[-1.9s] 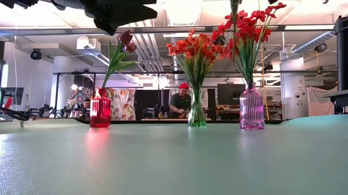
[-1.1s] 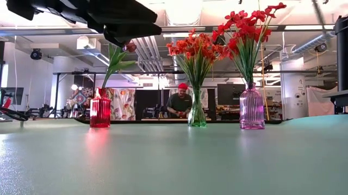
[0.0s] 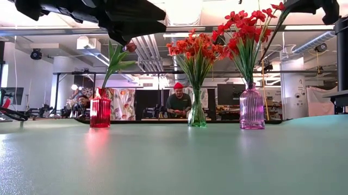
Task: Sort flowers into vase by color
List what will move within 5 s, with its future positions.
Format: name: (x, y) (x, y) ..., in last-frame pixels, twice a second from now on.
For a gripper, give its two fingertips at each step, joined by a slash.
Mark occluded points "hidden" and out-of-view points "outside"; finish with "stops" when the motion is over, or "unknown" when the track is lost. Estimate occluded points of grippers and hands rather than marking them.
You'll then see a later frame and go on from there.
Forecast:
red flower bunch: (283, 16) (280, 17) (277, 18) (274, 19) (272, 20) (271, 21) (269, 22) (265, 22) (262, 20) (261, 23) (260, 25)
robot's left gripper: (165, 27)/(165, 17) (166, 27)/(166, 17) (166, 27)/(166, 17) (166, 27)/(166, 17) (166, 27)/(166, 17) (166, 27)/(166, 17) (166, 27)/(166, 17) (165, 20)/(165, 10) (163, 10)/(163, 0) stops
robot's right gripper: (279, 10)/(279, 10) (274, 17)/(274, 18) (270, 22)/(271, 22) (268, 26)/(268, 26) (266, 28)/(266, 28) (264, 28)/(265, 29) (262, 32)/(264, 33) (258, 33)/(264, 35) (258, 28)/(258, 28) (256, 34)/(257, 34) (254, 37)/(255, 37)

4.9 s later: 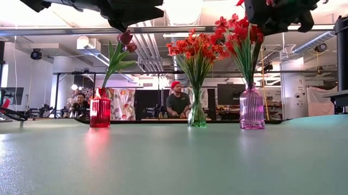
red flower bunch: (260, 25) (259, 26) (259, 27) (258, 31) (257, 32) (257, 33) (256, 34) (256, 35) (256, 35) (256, 36) (257, 38)
red flower bunch: (243, 47) (242, 48) (241, 48) (243, 51) (244, 52) stops
robot's right gripper: (255, 37)/(255, 37) (254, 38)/(254, 39) (254, 40)/(254, 40) (252, 46)/(253, 46) (252, 47)/(253, 47) (253, 51)/(253, 51) (250, 51)/(256, 51) (251, 52)/(257, 52) (254, 52)/(254, 52) (253, 53)/(254, 53) (254, 56)/(254, 56)

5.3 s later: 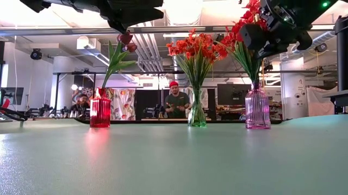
robot's right gripper: (255, 59)/(256, 59) (255, 59)/(256, 59) (255, 59)/(256, 59) (255, 59)/(256, 59) (255, 59)/(256, 59) (255, 59)/(256, 59) (256, 60)/(256, 60) (254, 60)/(257, 60) (251, 59)/(258, 59) (250, 59)/(261, 59) (253, 60)/(266, 61)

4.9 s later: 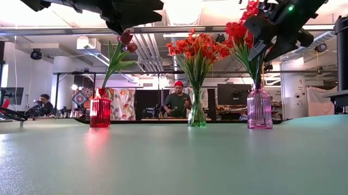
robot's left gripper: (161, 17)/(163, 7) (161, 14)/(162, 4) (143, 5)/outside (96, 8)/outside outside (80, 1)/(79, 1) (73, 16)/(73, 16) (76, 18)/(76, 18) (99, 49)/(99, 49) (100, 65)/(100, 65) (115, 63)/(115, 63)
robot's right gripper: (251, 60)/(264, 61) (257, 53)/(269, 57) (267, 46)/(276, 51) (282, 38)/(286, 45) (298, 0)/(287, 19) outside/(272, 13) (277, 20)/(266, 37) (289, 27)/(274, 43) (282, 33)/(273, 43) stops

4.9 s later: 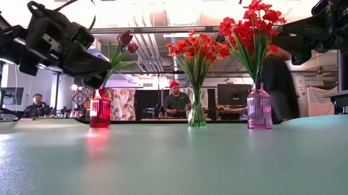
robot's left gripper: (110, 66)/(110, 66) (151, 40)/(151, 40) outside outside (244, 88)/(244, 88) (172, 92)/(172, 92) (148, 55)/(148, 55) (108, 40)/(108, 40) (83, 47)/(83, 47) (84, 43)/(84, 43) (84, 43)/(84, 43)
robot's right gripper: (282, 33)/(273, 44) (282, 33)/(273, 44) (282, 33)/(273, 44) (282, 34)/(273, 45) (283, 40)/(273, 49) (283, 41)/(273, 50) (283, 41)/(273, 50) (283, 41)/(273, 51) (283, 44)/(273, 53) stops

